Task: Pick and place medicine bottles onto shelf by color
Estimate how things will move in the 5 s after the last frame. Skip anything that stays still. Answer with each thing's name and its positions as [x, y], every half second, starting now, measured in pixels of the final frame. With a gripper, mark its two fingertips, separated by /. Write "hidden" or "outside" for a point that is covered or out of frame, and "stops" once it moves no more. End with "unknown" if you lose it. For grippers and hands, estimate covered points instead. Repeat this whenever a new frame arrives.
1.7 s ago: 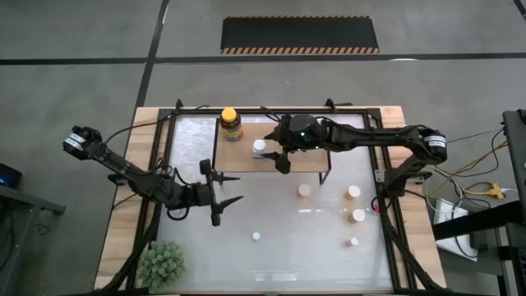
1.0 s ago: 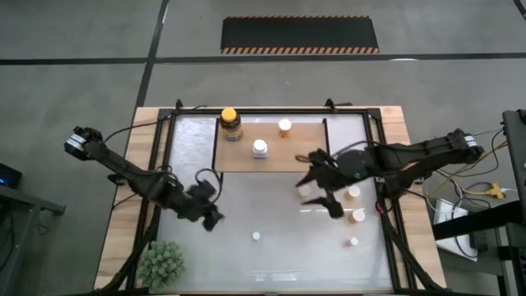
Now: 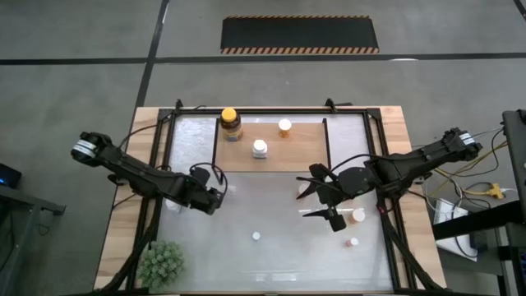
robot's left gripper: [203, 187]/[214, 192] [233, 197]/[237, 209] [235, 194]/[238, 205] [227, 190]/[232, 201] [235, 199]/[240, 210] [224, 203]/[223, 216] [211, 194]/[208, 207] [208, 193]/[199, 200] [215, 195]/[206, 203] [217, 197]/[214, 202] [256, 194]/[258, 202]
robot's right gripper: [303, 215]/[298, 200] [304, 215]/[299, 201] [304, 216]/[299, 201] [304, 216]/[299, 201] [305, 216]/[300, 202] [305, 217]/[301, 202] [305, 217]/[301, 202] [306, 217]/[301, 203] [306, 217]/[301, 203] [306, 217]/[301, 203] [292, 212]/[288, 196]

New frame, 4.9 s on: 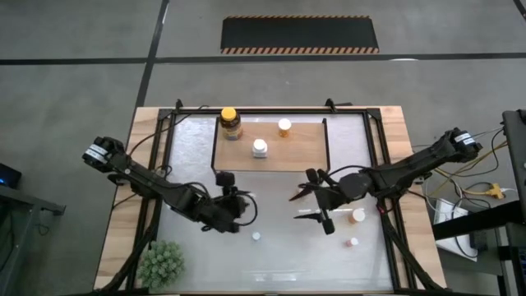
translucent white bottle: hidden hidden [265, 195] [265, 195] [267, 195] [277, 183] [299, 137] [307, 130] [310, 131] stops
robot's left gripper: [249, 193]/[250, 200] [265, 191]/[268, 200] [266, 189]/[269, 198] [267, 189]/[269, 198] [267, 189]/[269, 198] [265, 184]/[269, 200] [260, 179]/[265, 196] [260, 179]/[265, 196] [260, 179]/[265, 196] [260, 179]/[265, 196] [256, 197]/[260, 214]
robot's right gripper: [294, 216]/[289, 201] [281, 207]/[280, 192] [267, 201]/[268, 185] [262, 198]/[264, 185] [262, 196]/[264, 188] [272, 189]/[274, 181] [295, 133]/[300, 129] [300, 128]/[306, 124] [305, 127]/[311, 124] [305, 130]/[313, 125] [303, 134]/[313, 126]

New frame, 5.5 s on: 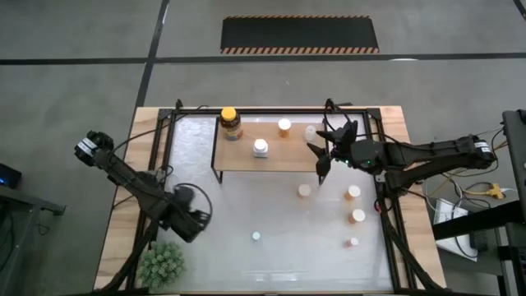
square white bottle: hidden hidden hidden [208, 223] [221, 192] [233, 159] [231, 153] stops
robot's left gripper: [184, 214]/[197, 219] [163, 200]/[176, 204] [169, 202]/[179, 205] [185, 217]/[192, 222] [229, 201]/[230, 211] [231, 148]/[232, 157] [229, 149]/[229, 158] [229, 147]/[229, 157] [229, 140]/[229, 153] [243, 151]/[242, 166] [261, 204]/[259, 220]
robot's right gripper: [308, 142]/[316, 132] [305, 146]/[313, 135] [304, 146]/[312, 136] [304, 147]/[312, 137] [304, 147]/[312, 137] [304, 147]/[312, 137] [304, 150]/[312, 139] [304, 150]/[312, 140] [304, 150]/[312, 140] [305, 184]/[306, 172] [310, 233]/[309, 220]

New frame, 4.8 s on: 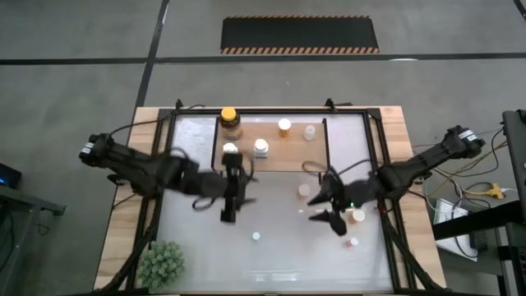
robot's left gripper: [258, 181]/[257, 198] [257, 205]/[257, 220] [255, 195]/[257, 210] stops
robot's right gripper: [309, 219]/[308, 206] [308, 210]/[313, 201] [300, 199]/[308, 191] [296, 196]/[306, 187] [292, 200]/[300, 190] [293, 207]/[300, 196] [297, 199]/[308, 189] [296, 196]/[308, 187] [293, 194]/[304, 186] [292, 194]/[300, 188] [294, 207]/[301, 198]

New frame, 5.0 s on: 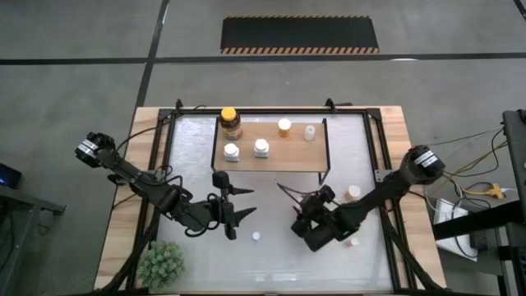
robot's left gripper: [254, 191]/[256, 207] [256, 193]/[259, 209] [255, 194]/[258, 210] [256, 193]/[259, 209] [256, 193]/[259, 209] [256, 193]/[259, 209] [256, 193]/[259, 210] [257, 213]/[259, 229] [258, 211]/[259, 227] [258, 210]/[260, 226] [262, 229]/[264, 245]
robot's right gripper: [294, 207]/[301, 198] [296, 179]/[302, 168] [283, 146]/[288, 137] [282, 152]/[287, 142] [282, 155]/[287, 144] [281, 155]/[287, 142] [285, 150]/[291, 138] [302, 163]/[305, 153] [292, 156]/[292, 155] [292, 151]/[292, 151] [302, 175]/[302, 175]

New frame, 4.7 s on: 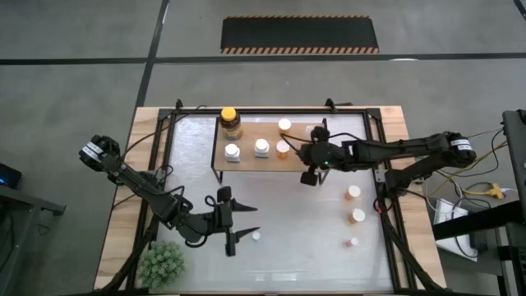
small white bottle: [256, 237] hidden hidden hidden hidden hidden hidden [278, 220] [281, 215] [284, 211] [285, 209]
robot's left gripper: [257, 210]/[260, 227] [256, 234]/[258, 249] [258, 230]/[259, 244] [257, 231]/[258, 244] [247, 234]/[253, 243] [247, 234]/[255, 239] [250, 234]/[254, 238] [264, 217]/[265, 219] [282, 213]/[282, 216] [285, 208]/[286, 211] [285, 205]/[286, 208]
robot's right gripper: [296, 153]/[296, 153] [305, 189]/[305, 189] [309, 205]/[309, 205] [310, 205]/[310, 205] [310, 206]/[310, 206] [311, 206]/[311, 206] [310, 207]/[310, 207] [295, 211]/[294, 209] [289, 220]/[285, 205] [285, 217]/[283, 203] [285, 215]/[283, 204]

